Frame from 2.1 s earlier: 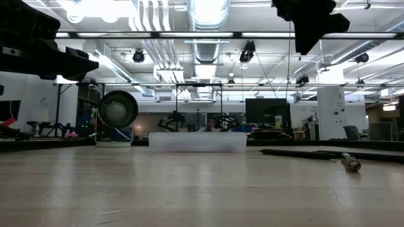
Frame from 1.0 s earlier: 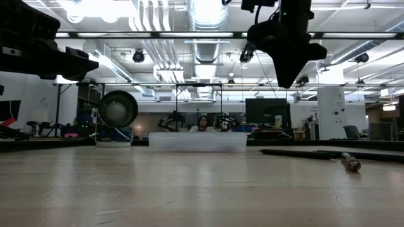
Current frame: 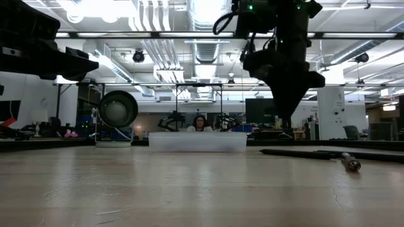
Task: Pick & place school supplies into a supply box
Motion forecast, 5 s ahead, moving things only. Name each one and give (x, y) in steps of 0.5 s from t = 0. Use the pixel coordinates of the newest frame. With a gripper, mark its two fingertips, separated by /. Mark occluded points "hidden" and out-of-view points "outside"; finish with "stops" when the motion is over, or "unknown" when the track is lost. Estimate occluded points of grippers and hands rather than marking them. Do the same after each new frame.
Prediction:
black pointed pen: (298, 154) (298, 154) (298, 154) (298, 154) (297, 154) (295, 154) (295, 154) (294, 154) (278, 143) (251, 124) (225, 110)
robot's right gripper: (283, 117)/(287, 117) (292, 135)/(296, 135) (291, 137)/(294, 137) (291, 137)/(295, 137) (297, 152)/(301, 152) (300, 162)/(303, 161) (295, 157)/(298, 156) (295, 158)/(297, 158) (281, 148)/(282, 148) (250, 120)/(251, 120) (224, 109)/(224, 108)

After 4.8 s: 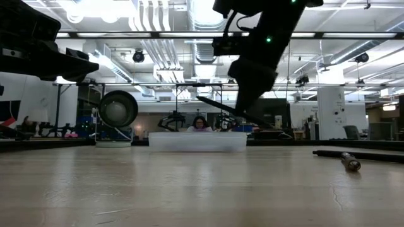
black pointed pen: (235, 112) (211, 108) (199, 93) (202, 100) hidden hidden hidden hidden hidden hidden hidden
robot's right gripper: (238, 113)/(238, 112) (219, 110)/(219, 110) (207, 96)/(207, 96) (208, 102)/(208, 102) (208, 104)/(209, 101) (208, 105)/(209, 100) (208, 104)/(210, 101) (218, 106)/(218, 102) (248, 102)/(249, 97) (277, 105)/(279, 103) (316, 83)/(321, 82)

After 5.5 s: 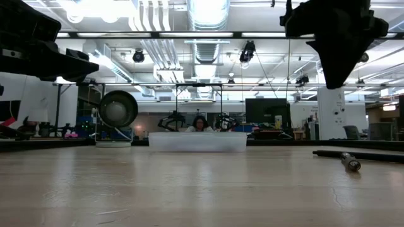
robot's right gripper: (332, 88)/(336, 87) (342, 95)/(348, 95) (348, 97)/(353, 98) (337, 84)/(342, 85) (345, 101)/(349, 102) (351, 115)/(357, 116) (382, 150)/(385, 148) (375, 154)/(380, 153) (357, 150)/(363, 150) (362, 149)/(366, 149) (338, 132)/(338, 132)

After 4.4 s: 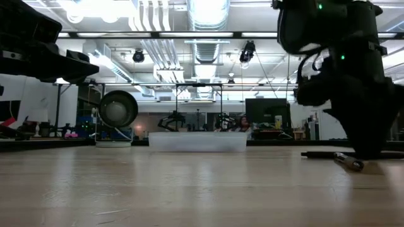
black click pen: (354, 155) (354, 155) (354, 155) (354, 155) (354, 155) (354, 155) (354, 155) (354, 155) (343, 148) (317, 130) (290, 112)
robot's right gripper: (367, 157)/(373, 156) (336, 132)/(336, 133) (339, 129)/(339, 128) (335, 125)/(334, 124) (351, 135)/(349, 135) (358, 145)/(356, 145) (363, 160)/(360, 158) (365, 165)/(363, 163) (361, 160)/(361, 160) (334, 141)/(334, 141) (293, 112)/(293, 112)

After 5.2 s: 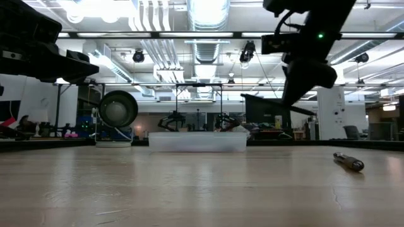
black click pen: (279, 105) (247, 94) (214, 84) (207, 104) (201, 125) (194, 145) stops
robot's left gripper: (97, 76)/(91, 75) (97, 76)/(91, 75) (97, 76)/(91, 75) (96, 82)/(90, 82) (96, 87)/(90, 86) stops
robot's right gripper: (284, 106)/(284, 106) (252, 99)/(253, 99) (218, 87)/(218, 87) (205, 98)/(206, 96) (203, 93)/(205, 91) (220, 97)/(221, 96) (237, 102)/(235, 102) (285, 101)/(276, 103) (329, 122)/(319, 123) (350, 129)/(338, 130) (359, 142)/(347, 142)

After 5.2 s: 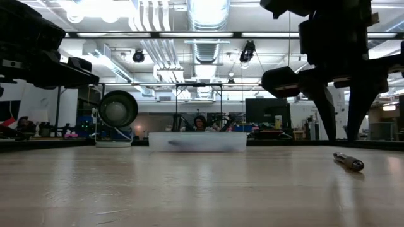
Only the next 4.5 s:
brown pen: (348, 161) (349, 161) (350, 161) (325, 155) (292, 145) (253, 122) (220, 103) (210, 97) hidden hidden
robot's right gripper: (349, 141)/(337, 141) (361, 161)/(348, 160) (359, 165)/(348, 164) (347, 164)/(346, 163) (296, 145)/(295, 145) (248, 121)/(248, 120) (219, 103)/(219, 103) (210, 98)/(210, 97) (203, 94)/(203, 93) (202, 95)/(203, 93)

